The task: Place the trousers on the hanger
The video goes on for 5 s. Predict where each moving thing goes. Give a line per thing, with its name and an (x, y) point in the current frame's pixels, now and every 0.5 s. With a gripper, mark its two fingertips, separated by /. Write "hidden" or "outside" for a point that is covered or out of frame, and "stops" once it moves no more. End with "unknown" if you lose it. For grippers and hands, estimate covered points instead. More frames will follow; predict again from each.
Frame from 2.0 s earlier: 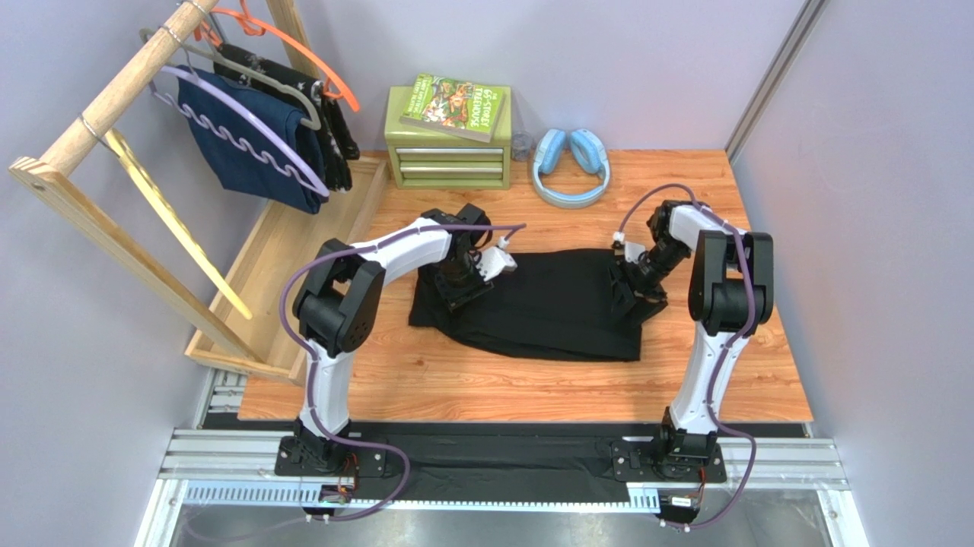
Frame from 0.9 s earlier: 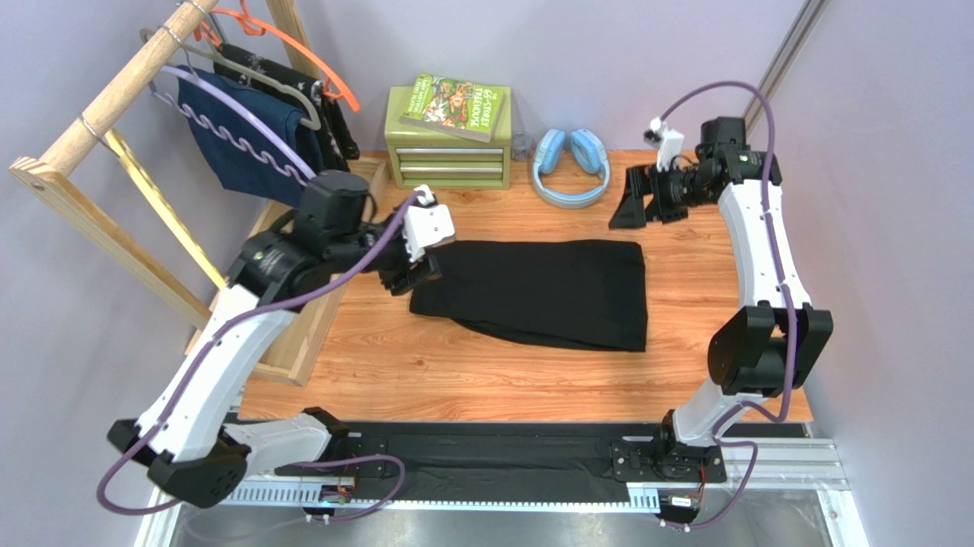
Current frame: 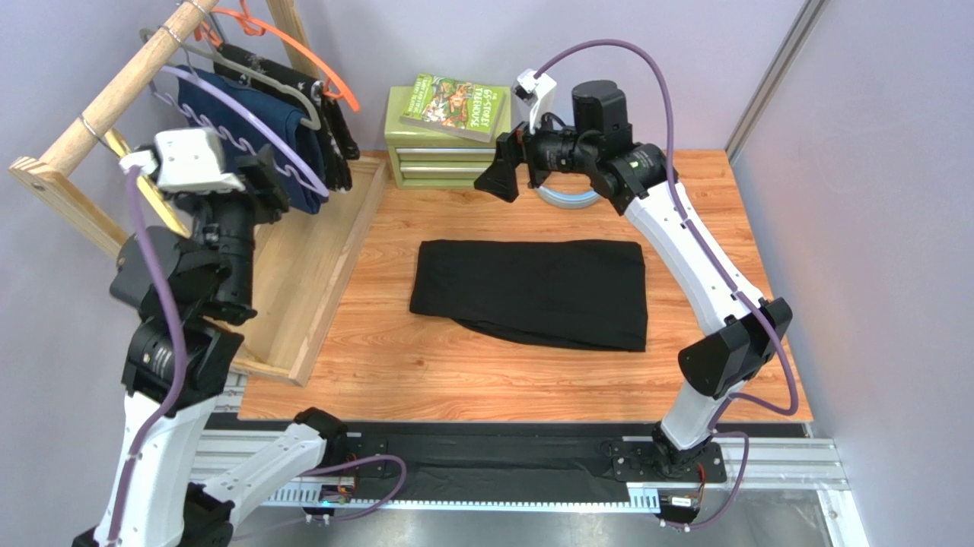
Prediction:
purple hanger: (243, 131) (243, 131) (243, 131) (243, 131) (234, 126) (222, 110) (242, 133) (285, 200) (399, 239) (484, 249) (505, 258)
blue jeans: (250, 144) (250, 144) (250, 144) (250, 144) (253, 143) (261, 141) (258, 141) (257, 138) (275, 131) (249, 143) (258, 135)
grey hanger: (243, 82) (243, 82) (243, 82) (243, 82) (243, 81) (245, 78) (243, 79) (243, 80) (241, 73) (223, 78) (229, 73)
robot's left gripper: (229, 146)/(270, 142) (221, 132)/(254, 113) (230, 131)/(255, 107) (253, 128)/(269, 112) (256, 114)/(256, 114) (262, 107)/(262, 107) (293, 149)/(293, 149) (325, 219)/(325, 219) (428, 264)/(428, 264) (482, 279)/(482, 279) (493, 284)/(493, 284)
robot's right gripper: (475, 185)/(501, 159) (461, 188)/(489, 160) (475, 180)/(505, 153) (487, 178)/(518, 155) (490, 179)/(521, 156) (490, 179)/(520, 157) (493, 182)/(523, 159) (503, 186)/(533, 163) (532, 205)/(559, 185) (569, 230)/(595, 183) (560, 205)/(567, 184)

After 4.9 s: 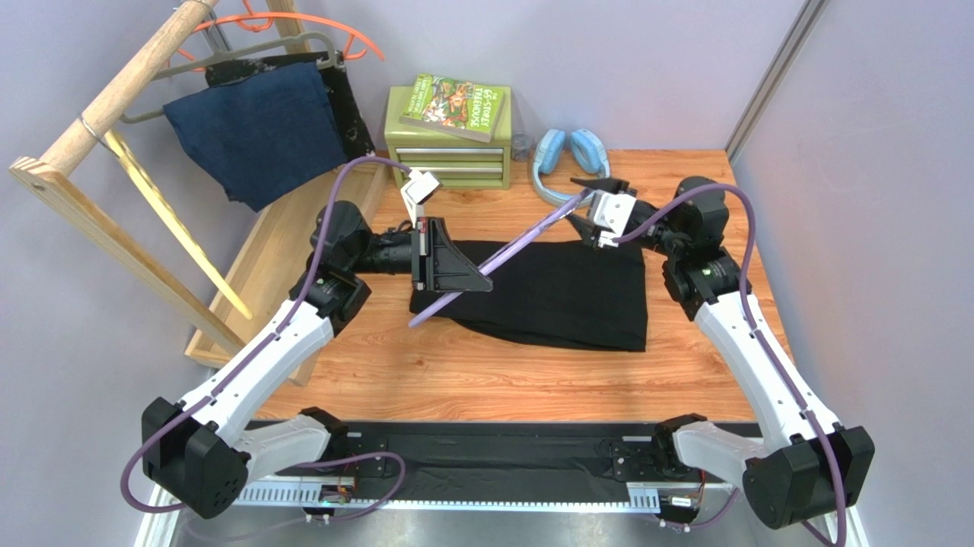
purple hanger: (504, 255) (519, 285) (540, 354) (544, 363) (542, 356) (546, 304) (540, 290) (535, 292) (532, 294) stops
robot's left gripper: (493, 283)/(493, 283) (470, 263)/(475, 286) (480, 266)/(488, 280) (498, 305)/(509, 313) (511, 311)/(511, 311) (498, 279)/(498, 279) (501, 267)/(501, 267) (497, 270)/(497, 270) stops
robot's right gripper: (559, 209)/(569, 181) (566, 216)/(566, 214) (556, 274)/(555, 273) (550, 281)/(549, 280) (556, 285)/(544, 266) (601, 279)/(604, 231) (619, 276)/(644, 268) (626, 293)/(639, 297) (629, 295)/(652, 303) (637, 294)/(637, 294) (645, 280)/(645, 280)

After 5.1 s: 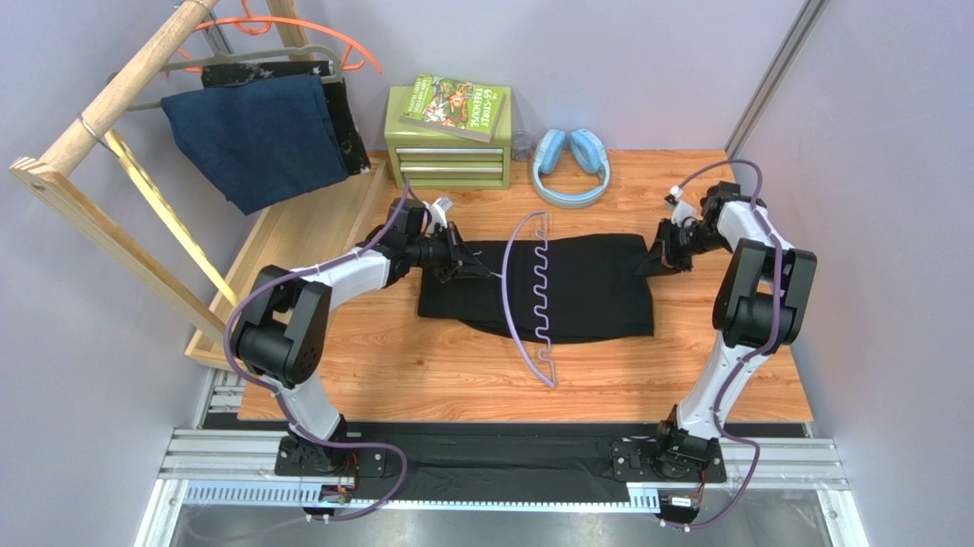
black trousers: (542, 287) (506, 286) (501, 283) stops
robot's right gripper: (637, 274)/(637, 274) (530, 250)/(530, 251) (538, 247)/(542, 248) (522, 304)/(523, 304) (518, 289)/(524, 287) (513, 240)/(515, 240) (499, 253)/(507, 251) (514, 234)/(518, 232) (496, 269)/(502, 268) (527, 269)/(536, 266) (526, 306)/(527, 306)

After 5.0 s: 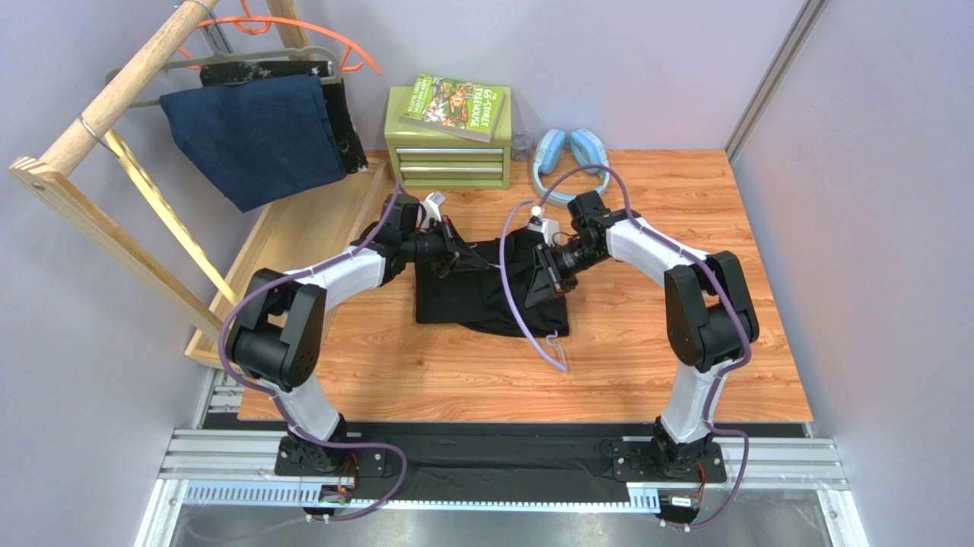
black trousers: (495, 284) (492, 289) (492, 289) (490, 286) (488, 284) (482, 278) (482, 275) (482, 275) (482, 275) (481, 273) (467, 265)
purple hanger: (528, 284) (530, 293) (530, 289) (527, 284) (526, 281) (528, 275) (526, 269) (525, 271) (524, 273) (521, 272) (510, 265)
robot's left gripper: (488, 265)/(488, 265) (490, 268)/(490, 268) (489, 265)/(489, 265) (488, 261)/(488, 261) (484, 257)/(491, 252) (451, 249)/(462, 241) (470, 265)/(484, 256) (476, 274)/(491, 265) (488, 265)/(498, 258) (491, 259)/(491, 259) (445, 249)/(445, 249)
robot's right gripper: (526, 306)/(527, 306) (515, 331)/(526, 328) (531, 296)/(543, 290) (495, 292)/(506, 291) (499, 285)/(499, 285) (510, 269)/(510, 269) (509, 255)/(509, 255) (508, 260)/(508, 260) (507, 261)/(508, 261) (507, 258)/(507, 258) (497, 248)/(497, 248)

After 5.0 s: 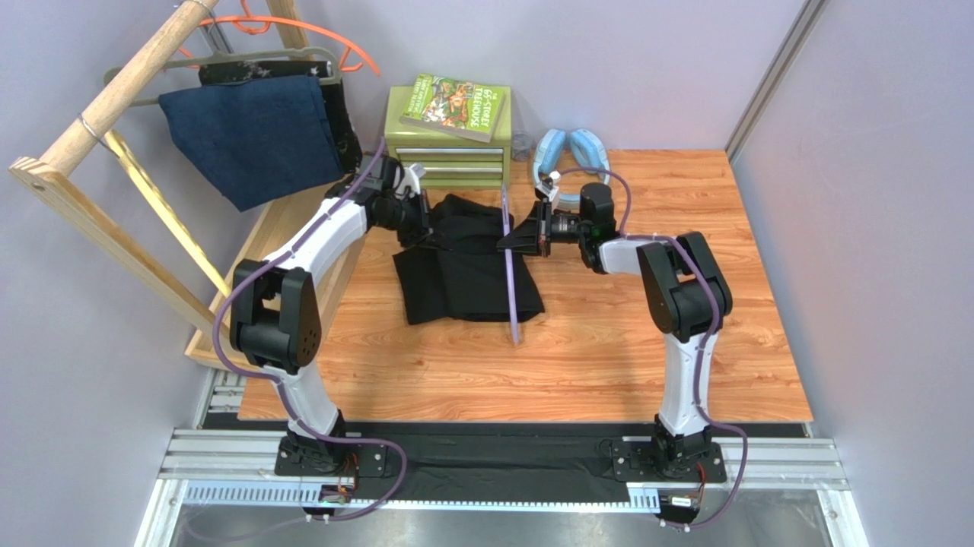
black trousers: (467, 264) (460, 275) (454, 266) (451, 270) (493, 252) (523, 235) (517, 265) (510, 280) (507, 277) (510, 253) (511, 274)
purple hanger: (510, 264) (505, 269) (510, 267) (511, 264) (531, 232) (534, 212) (539, 239) (531, 249) (527, 249) (534, 225) (525, 237)
robot's left gripper: (450, 247)/(450, 247) (423, 274)/(423, 274) (419, 237)/(419, 237) (400, 268)/(400, 268) (401, 304)/(415, 297) (426, 244)/(442, 251) (464, 204)/(478, 223) (491, 218)/(492, 219) (465, 199)/(465, 199) (448, 200)/(459, 210) (452, 262)/(458, 287)
robot's right gripper: (498, 245)/(498, 245) (493, 253)/(493, 253) (503, 246)/(503, 246) (502, 247)/(502, 248) (520, 212)/(520, 212) (526, 214)/(526, 214) (533, 239)/(533, 239) (526, 257)/(526, 257) (526, 262)/(526, 262) (528, 225)/(528, 225) (512, 222)/(512, 222)

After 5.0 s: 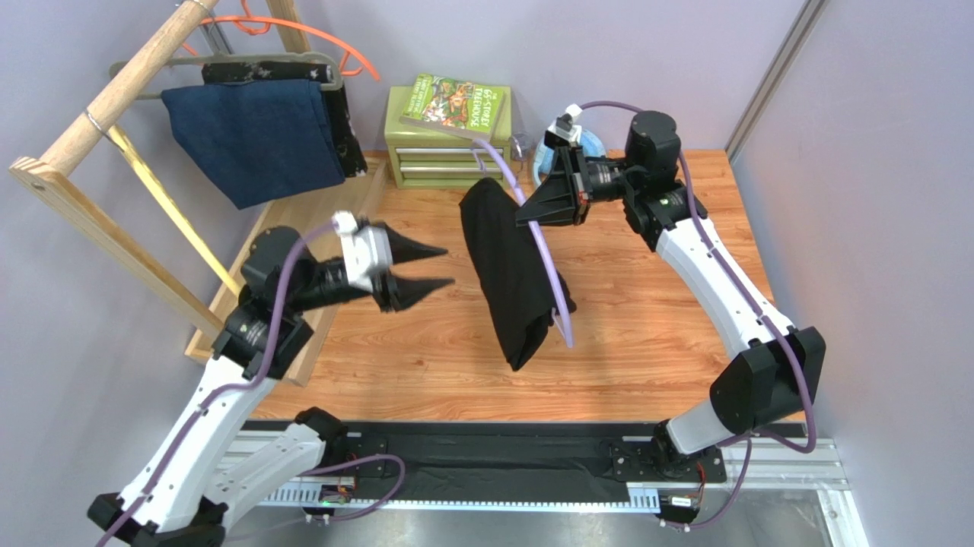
black trousers: (513, 272) (475, 313) (451, 319) (413, 312) (366, 299) (347, 266) (345, 217) (323, 185) (312, 159) (304, 156) (301, 172)
purple hanger: (527, 236) (493, 270) (468, 282) (424, 280) (366, 248) (337, 202) (337, 146) (303, 104) (279, 79) (265, 77) (268, 102)
robot's left gripper: (449, 253)/(455, 277) (487, 281)/(487, 300) (517, 293)/(513, 298) (488, 292)/(488, 292) (445, 252)/(445, 252) (403, 191)/(403, 191) (403, 128)/(403, 128) (363, 75)/(363, 75) (325, 31)/(325, 31) (300, 26)/(300, 26) (307, 54)/(307, 54)
robot's right gripper: (515, 219)/(515, 220) (477, 253)/(477, 254) (450, 264)/(450, 265) (420, 253)/(423, 271) (451, 201)/(453, 231) (468, 186)/(468, 216) stops

